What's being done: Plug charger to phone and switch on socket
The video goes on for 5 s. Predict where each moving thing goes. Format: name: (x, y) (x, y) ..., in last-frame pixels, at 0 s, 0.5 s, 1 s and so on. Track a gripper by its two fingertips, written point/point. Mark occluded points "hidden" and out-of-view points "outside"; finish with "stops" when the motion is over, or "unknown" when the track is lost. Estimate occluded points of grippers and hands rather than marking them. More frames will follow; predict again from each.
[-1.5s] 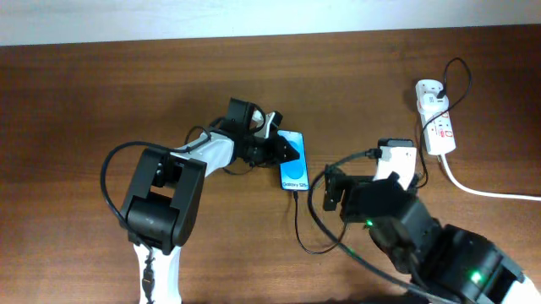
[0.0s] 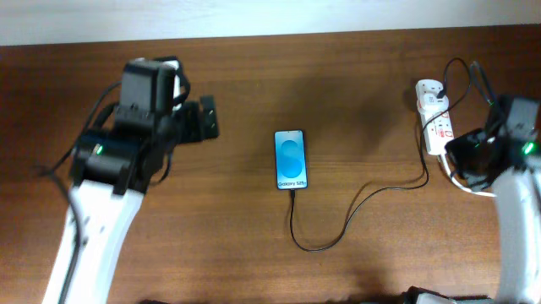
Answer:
robot's left gripper: (158, 117)/(207, 111) (61, 210)/(127, 194) (61, 227)/(127, 212) (45, 257)/(113, 238) (45, 276)/(113, 258) stops
robot's right gripper: (459, 160)/(459, 160) (448, 120)/(448, 120) (447, 116)/(447, 116) (446, 112)/(446, 112) (444, 113)/(445, 113) (444, 119)/(444, 119) (444, 112)/(444, 112) (439, 115)/(439, 115) (441, 111)/(441, 112) (446, 108)/(446, 108) (440, 117)/(441, 117)

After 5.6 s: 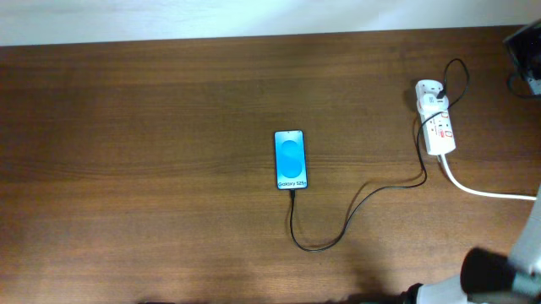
robot's right gripper: (519, 45)/(520, 45) outside outside (500, 79)/(500, 79) (539, 209)/(539, 208) outside outside outside (458, 182)/(502, 190) (422, 169)/(461, 179) (406, 175)/(448, 183)

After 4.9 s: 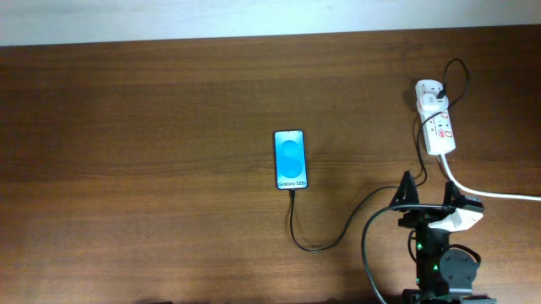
robot's left gripper: outside outside outside outside outside/(90, 301) (110, 207)/(151, 189) (128, 198)/(173, 191) stops
robot's right gripper: (409, 173)/(449, 182) (403, 178)/(446, 185) stops

